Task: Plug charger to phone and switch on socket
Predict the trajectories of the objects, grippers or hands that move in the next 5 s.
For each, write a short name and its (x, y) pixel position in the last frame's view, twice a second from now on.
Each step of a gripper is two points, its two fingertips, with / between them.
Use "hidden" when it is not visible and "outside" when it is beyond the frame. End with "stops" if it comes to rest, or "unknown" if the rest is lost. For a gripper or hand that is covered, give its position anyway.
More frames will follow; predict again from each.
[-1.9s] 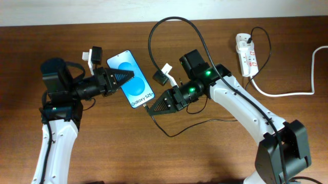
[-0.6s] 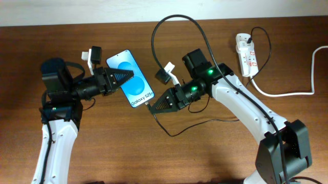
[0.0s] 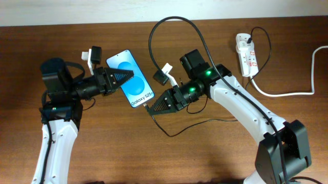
robot's right gripper: (150, 113)/(150, 113) (150, 113)/(150, 113) (149, 111)/(149, 111) (149, 112)/(149, 112) (149, 111)/(149, 111) (150, 109)/(150, 109) (150, 108)/(150, 108) (149, 107)/(149, 107) stops

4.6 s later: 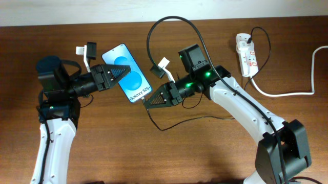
blue Galaxy smartphone: (127, 73) (128, 75) (129, 75) (130, 76) (131, 76) (133, 76) (140, 86) (143, 87) stops
black charger cable: (216, 117) (216, 118) (215, 117) (214, 117) (216, 116) (217, 116) (222, 117) stops
robot's left gripper: (130, 69)/(130, 69) (131, 71)/(131, 71) (131, 70)/(132, 70) (134, 72)/(134, 72) (135, 72)/(135, 72) (135, 72)/(136, 72) (140, 78)/(140, 78) (145, 84)/(145, 84) (146, 81)/(146, 81) stops
robot's right gripper: (146, 106)/(146, 106) (147, 108)/(147, 108) (147, 106)/(147, 106) (145, 109)/(145, 109) (150, 106)/(150, 106) (151, 106)/(151, 106) (156, 106)/(156, 106) (167, 110)/(167, 110) (163, 123)/(163, 123) (157, 122)/(157, 122) (158, 117)/(158, 117)

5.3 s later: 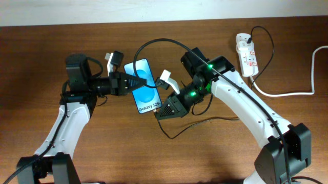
blue Galaxy smartphone: (143, 86) (126, 80) (110, 78) (93, 77) (87, 77) (88, 78) (89, 78) (97, 77) (114, 75) (116, 73) (118, 71)
black charger cable: (221, 118) (221, 118) (221, 119) (225, 120) (225, 120) (225, 121) (226, 124) (229, 133) (228, 122) (223, 119) (219, 116)
robot's left gripper: (146, 82)/(146, 82) (122, 74)/(122, 73) (110, 73)/(110, 73) (95, 72)/(95, 72) (89, 73)/(89, 73) (90, 73)/(89, 73) (90, 73)/(89, 73) (103, 73)/(103, 73) (115, 69)/(115, 68) (121, 64)/(121, 64) (121, 66)/(121, 66)
robot's right gripper: (158, 118)/(158, 118) (163, 106)/(163, 106) (149, 105)/(149, 105) (148, 107)/(149, 107) (147, 112)/(150, 111) (147, 116)/(152, 114) (147, 117)/(148, 117) (168, 123)/(168, 123) (158, 120)/(158, 120) (145, 110)/(145, 110) (144, 108)/(144, 108)

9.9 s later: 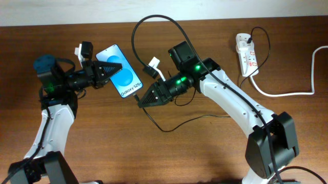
blue Galaxy smartphone: (119, 71) (119, 71) (119, 71) (119, 71) (119, 70) (119, 69) (119, 67) (120, 63) (122, 61) (122, 68) (121, 71)
robot's left gripper: (122, 67)/(122, 66) (122, 67)/(122, 66) (122, 67)/(122, 66) (122, 67)/(122, 66) (121, 66)/(121, 66) (122, 64)/(122, 64) (122, 63)/(122, 63) (123, 59)/(123, 59) (128, 59)/(128, 59) (137, 72)/(137, 72) (125, 66)/(125, 66)
robot's right gripper: (140, 106)/(140, 106) (140, 107)/(140, 107) (140, 107)/(140, 107) (139, 106)/(139, 106) (141, 102)/(141, 102) (140, 100)/(140, 100) (138, 99)/(138, 99) (137, 96)/(137, 96) (140, 93)/(141, 93) stops

